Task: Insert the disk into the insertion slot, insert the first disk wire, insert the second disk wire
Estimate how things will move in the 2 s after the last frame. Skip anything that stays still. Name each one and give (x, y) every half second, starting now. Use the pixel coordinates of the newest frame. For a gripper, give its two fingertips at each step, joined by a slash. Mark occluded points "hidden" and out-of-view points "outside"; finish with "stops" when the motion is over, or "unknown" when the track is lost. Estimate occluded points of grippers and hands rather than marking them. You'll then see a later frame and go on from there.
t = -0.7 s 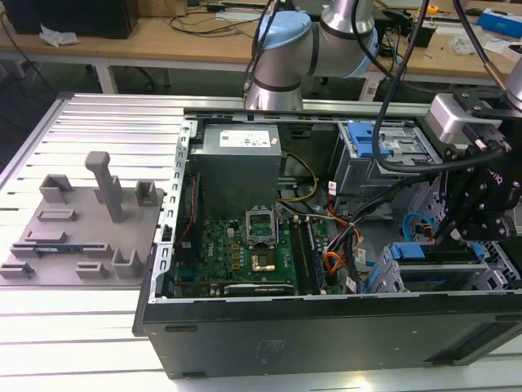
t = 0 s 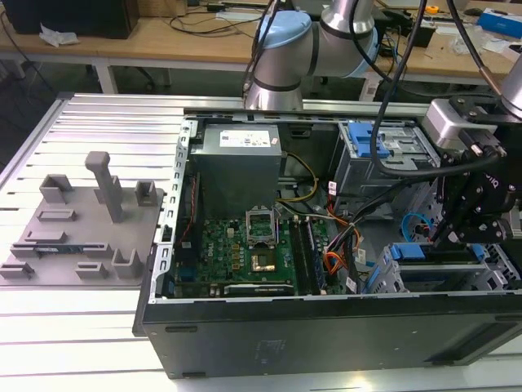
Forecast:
gripper: (441, 243)/(443, 247) (439, 237)/(446, 250) (451, 211)/(464, 233) (457, 217)/(460, 221) (458, 219)/(458, 219)

